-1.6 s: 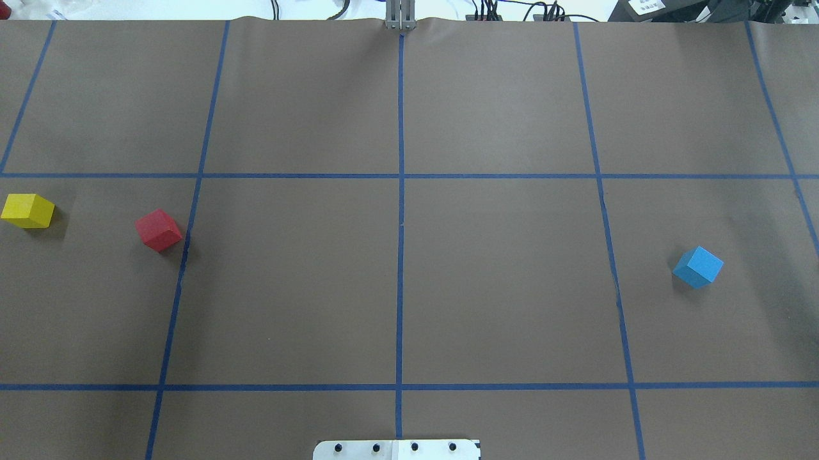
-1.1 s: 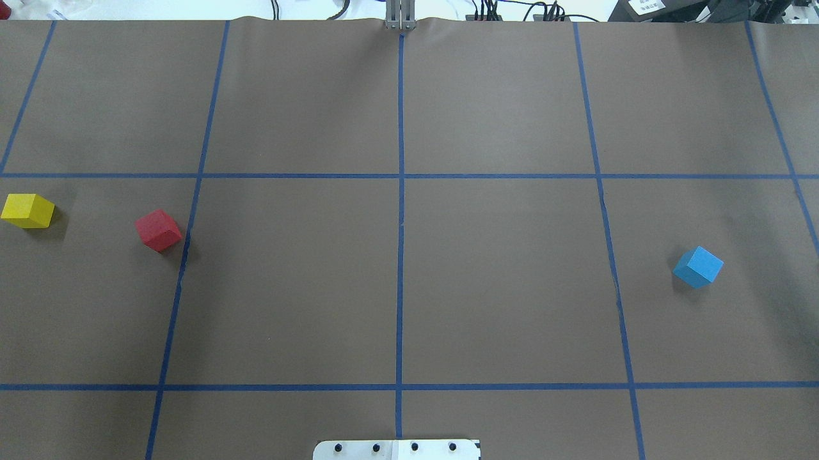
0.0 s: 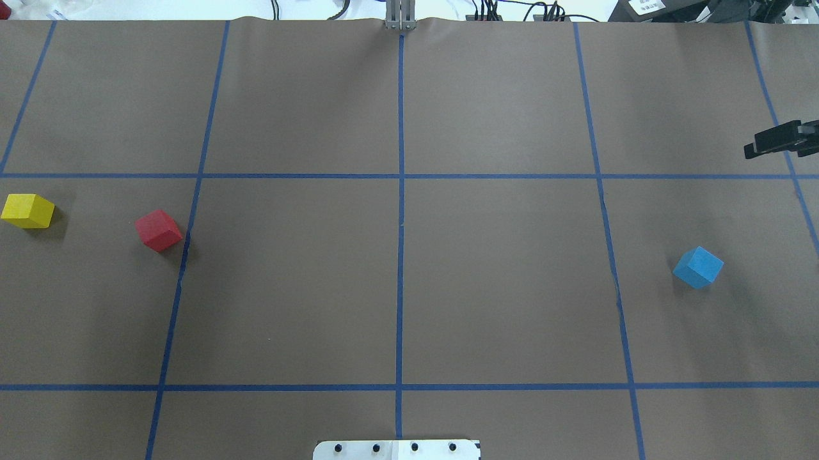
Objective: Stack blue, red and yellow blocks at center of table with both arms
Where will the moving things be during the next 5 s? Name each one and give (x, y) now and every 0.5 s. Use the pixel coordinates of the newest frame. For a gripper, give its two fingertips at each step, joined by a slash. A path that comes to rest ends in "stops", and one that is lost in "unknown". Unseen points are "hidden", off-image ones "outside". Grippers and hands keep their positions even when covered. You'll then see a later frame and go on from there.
blue block: (699, 267) (699, 267) (699, 267) (699, 267) (699, 267) (699, 267) (700, 264) (685, 258) (626, 231) (561, 207) (453, 205)
robot's right gripper: (751, 154)/(800, 151) (731, 201)/(781, 205) (716, 239)/(764, 240) (717, 270)/(754, 246) (709, 280)/(738, 248) (691, 270)/(720, 240) (688, 278)/(715, 248) (689, 280)/(712, 255) (662, 259)/(680, 247) (549, 209)/(573, 206) (428, 206)/(454, 206)

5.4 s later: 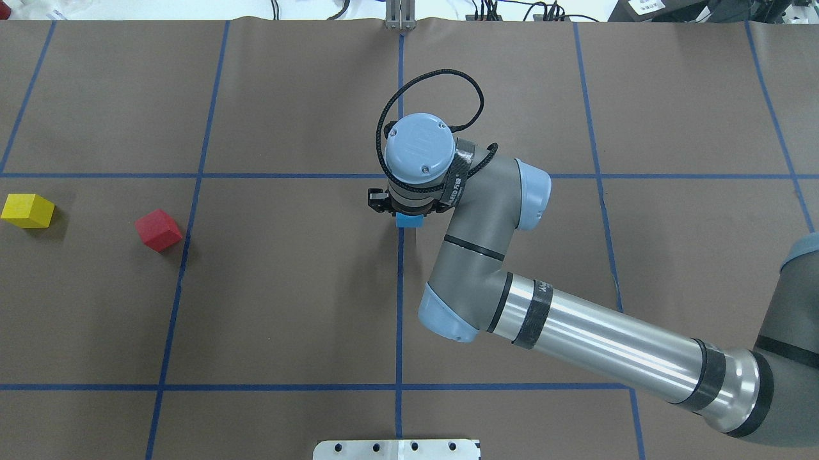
red block: (160, 230) (160, 230) (160, 230) (160, 230) (160, 230) (160, 230) (160, 230) (160, 230) (160, 230) (162, 232) (188, 216)
robot's left gripper: outside outside outside outside outside (50, 159)/(81, 193) (119, 185)/(143, 220) (145, 194)/(167, 227) (149, 199)/(170, 232) (157, 217)/(177, 250) (168, 218)/(181, 237)
robot's right gripper: (397, 212)/(423, 212) (387, 211)/(420, 211) (380, 190)/(427, 191) (467, 114)/(516, 115) (662, 66)/(713, 56) outside outside outside outside outside outside

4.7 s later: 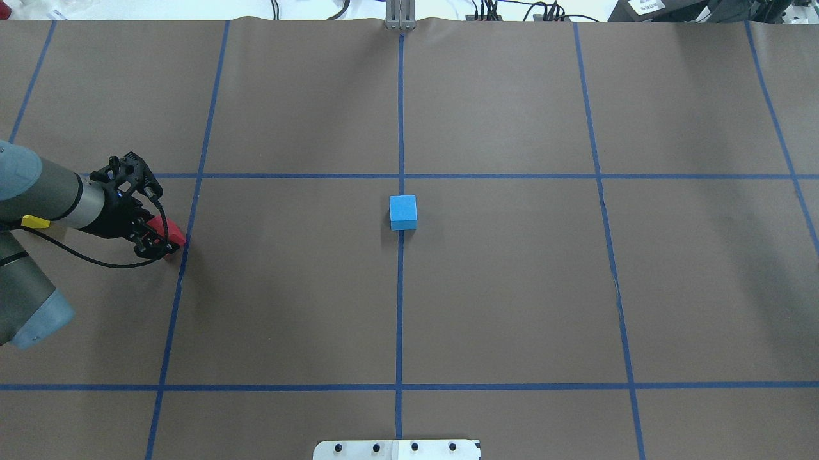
red block: (164, 234) (206, 203) (257, 176) (361, 188) (400, 197) (402, 203) (403, 206) stops
robot's left gripper: (162, 222)/(179, 251) (177, 206)/(193, 224) (257, 170)/(281, 180) (359, 184)/(389, 187) (389, 195)/(418, 196) (390, 204)/(418, 204) (392, 207)/(420, 206) (392, 205)/(420, 205) (391, 204)/(419, 206) (385, 201)/(428, 203) (382, 191)/(432, 195)

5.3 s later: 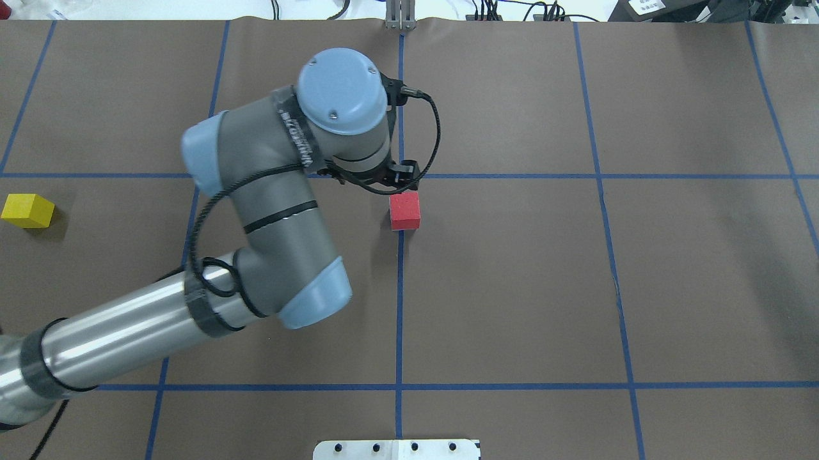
yellow block: (28, 211) (28, 211) (28, 211) (28, 211) (28, 211) (28, 211) (26, 210) (47, 188) (112, 146) (213, 161) (314, 176)
robot's left gripper: (346, 179)/(397, 189) (163, 167)/(211, 191) (0, 188)/(51, 204) outside/(39, 214) (1, 206)/(46, 212) (5, 205)/(49, 211) (10, 203)/(44, 207) (32, 184)/(58, 189) (100, 122)/(130, 127) (249, 133)/(282, 135) (363, 167)/(397, 166)

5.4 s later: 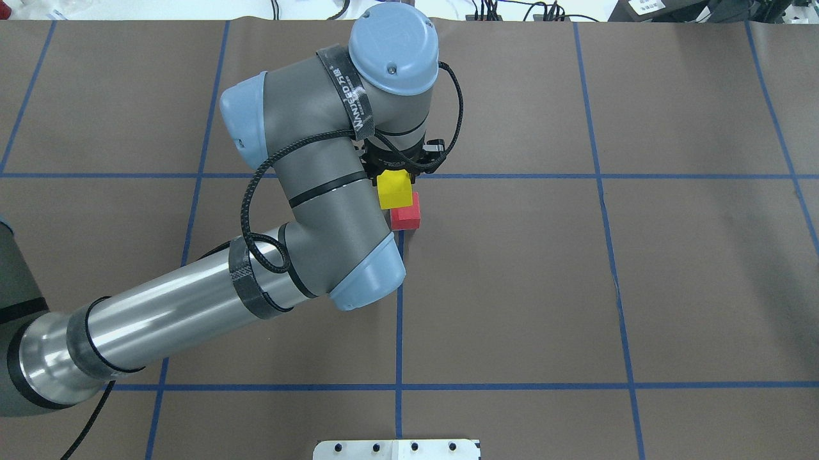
yellow block: (394, 188) (403, 200) (407, 203) (408, 202) (407, 198) (407, 195) stops
robot's left gripper: (379, 181)/(412, 179) (390, 197)/(421, 196) (392, 198)/(423, 197) (393, 196)/(424, 195) (392, 193)/(423, 191) (394, 190)/(425, 189) (393, 186)/(424, 185) (382, 182)/(432, 181) (355, 154)/(411, 155) (168, 98)/(227, 115) outside

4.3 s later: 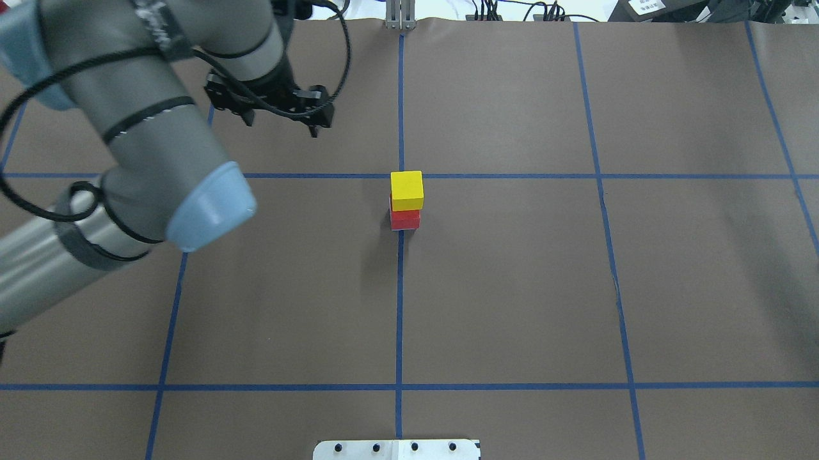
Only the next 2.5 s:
robot's left gripper: (255, 121)/(314, 132) outside/(39, 87) outside outside outside outside

